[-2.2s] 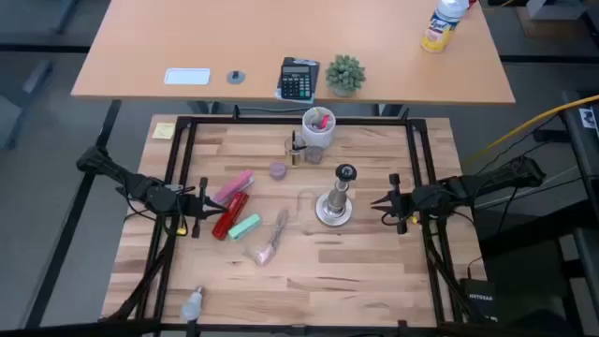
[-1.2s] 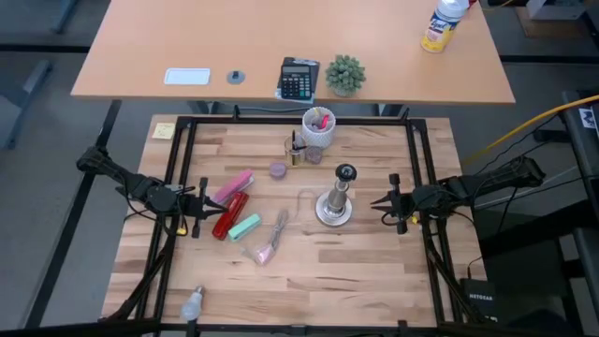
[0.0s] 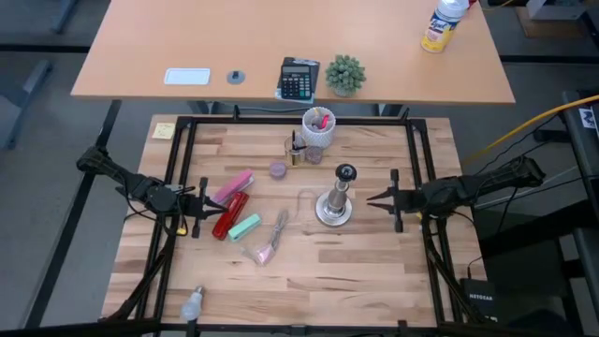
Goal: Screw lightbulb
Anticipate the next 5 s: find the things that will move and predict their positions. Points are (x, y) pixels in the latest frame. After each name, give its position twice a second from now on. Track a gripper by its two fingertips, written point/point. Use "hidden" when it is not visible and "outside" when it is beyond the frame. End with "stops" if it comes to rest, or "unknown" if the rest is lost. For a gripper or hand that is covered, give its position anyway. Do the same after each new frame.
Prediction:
robot's right gripper: (367, 204)/(366, 201) (369, 202)/(369, 198) (352, 207)/(352, 204) (346, 200)/(346, 197) (351, 192)/(351, 189) (358, 183)/(359, 181) (351, 188)/(352, 185) (351, 194)/(353, 181) (337, 190)/(341, 175) (330, 182)/(333, 176) (327, 174)/(329, 169)

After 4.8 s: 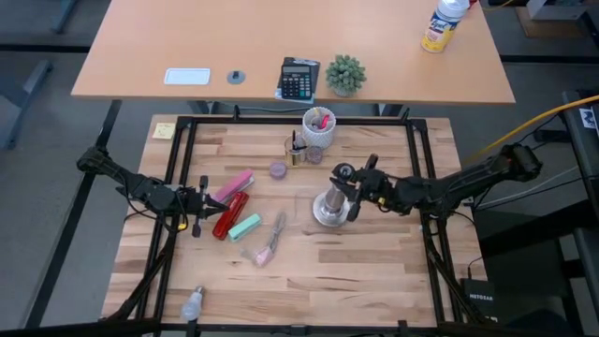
silver lamp base with socket: (335, 198) (314, 200) (305, 207) (308, 210) stops
robot's left gripper: (229, 209)/(229, 209) (229, 209)/(229, 209) (229, 209)/(229, 209) (229, 209)/(229, 209) (229, 209)/(229, 209) (228, 204)/(228, 204) (204, 180)/(204, 180) (186, 187)/(186, 187) (199, 214)/(199, 214) (172, 280)/(172, 280) (175, 317)/(175, 317)
robot's right gripper: (330, 177)/(332, 172) (306, 182)/(308, 177) (292, 192)/(294, 186) (292, 196)/(294, 191) (291, 201)/(296, 189) (302, 200)/(307, 185) (316, 204)/(319, 188) (321, 204)/(323, 188) (321, 203)/(323, 188) (321, 204)/(323, 188) (323, 211)/(324, 195)

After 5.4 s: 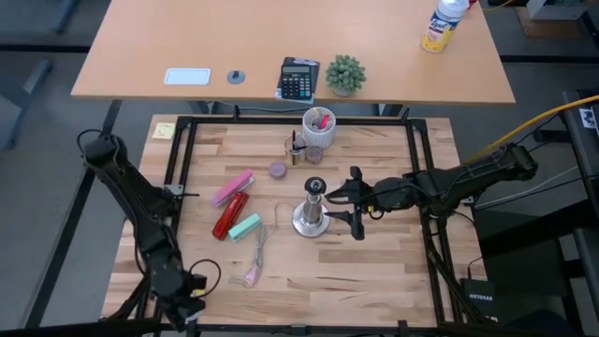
white lightbulb: (192, 305) hidden hidden hidden (178, 282) hidden hidden hidden hidden hidden hidden
robot's left gripper: (180, 332)/(180, 332) (185, 330)/(185, 330) (188, 312)/(188, 312) (190, 295)/(190, 295) (195, 262)/(195, 262) (195, 283)/(195, 283) (175, 296)/(175, 296) (177, 278)/(177, 278) (189, 248)/(189, 248) (207, 233)/(207, 233) (179, 232)/(179, 233)

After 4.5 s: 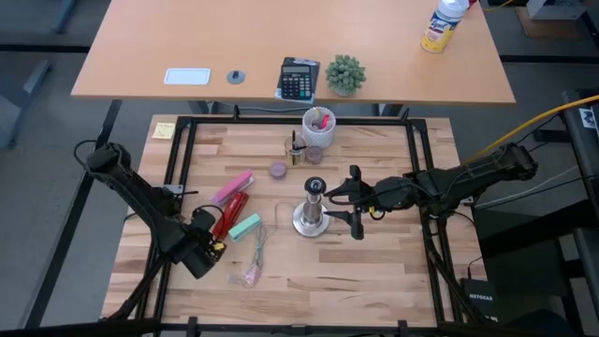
white lightbulb: hidden hidden hidden hidden hidden hidden hidden hidden (212, 257) (227, 269) (253, 248)
robot's left gripper: (207, 233)/(207, 233) (179, 232)/(179, 233) (179, 239)/(184, 253) (173, 244)/(177, 258) (184, 235)/(183, 251) (188, 234)/(185, 250) (198, 235)/(198, 250) (199, 239)/(204, 250) (206, 256)/(212, 266) (223, 280)/(226, 289) (262, 250)/(262, 260)

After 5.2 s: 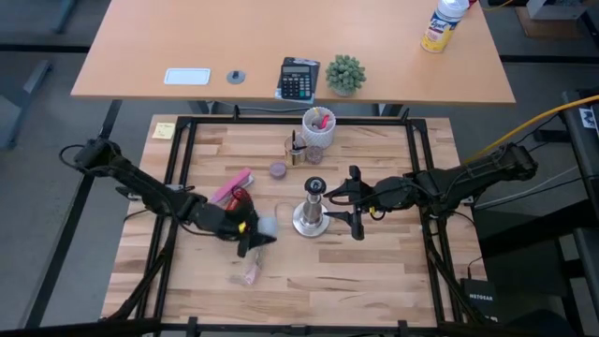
silver lamp base with socket: (313, 209) (313, 209) (314, 208) (328, 204) (328, 207) (332, 209) (336, 211) (336, 211) (334, 204) (320, 205) (313, 208)
white lightbulb: (266, 229) (263, 178) (276, 151) (297, 156) (298, 159) (299, 160) (299, 160) (299, 160) (299, 161) (290, 153) (283, 150)
robot's left gripper: (276, 228)/(276, 238) (278, 172)/(279, 186) (294, 146)/(298, 162) (310, 152)/(313, 169) (311, 155)/(313, 171) (311, 156)/(314, 172) (311, 156)/(314, 172) (311, 156)/(314, 173) (311, 157)/(314, 174) (303, 147)/(307, 165) (294, 141)/(298, 160)
robot's right gripper: (324, 213)/(324, 197) (323, 201)/(327, 185) (324, 185)/(330, 169) (330, 179)/(337, 164) (327, 189)/(333, 174) (336, 198)/(341, 184) (343, 201)/(349, 189) (335, 205)/(342, 193) (333, 195)/(338, 187) (317, 196)/(323, 188) (308, 201)/(314, 193)

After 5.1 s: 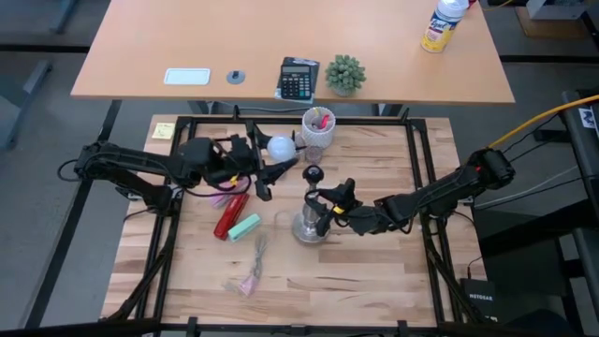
white lightbulb: (282, 150) (283, 150) (283, 151) (283, 151) (282, 150) (282, 149) (284, 149) (288, 150) (301, 160) (315, 175) (320, 186)
robot's left gripper: (295, 143)/(299, 161) (296, 144)/(299, 162) (296, 145)/(300, 163) (296, 145)/(300, 163) (296, 145)/(300, 163) (295, 144)/(299, 162) (300, 143)/(303, 160) (303, 143)/(304, 158) (326, 162)/(325, 179) (326, 179)/(325, 196) (331, 187)/(330, 204)
robot's right gripper: (307, 201)/(313, 193) (306, 205)/(311, 197) (303, 210)/(310, 197) (301, 215)/(310, 197) (311, 213)/(317, 196) (323, 222)/(325, 205) (335, 213)/(336, 196) (339, 186)/(346, 170) (339, 185)/(347, 169) (339, 183)/(346, 168) (340, 176)/(348, 160)

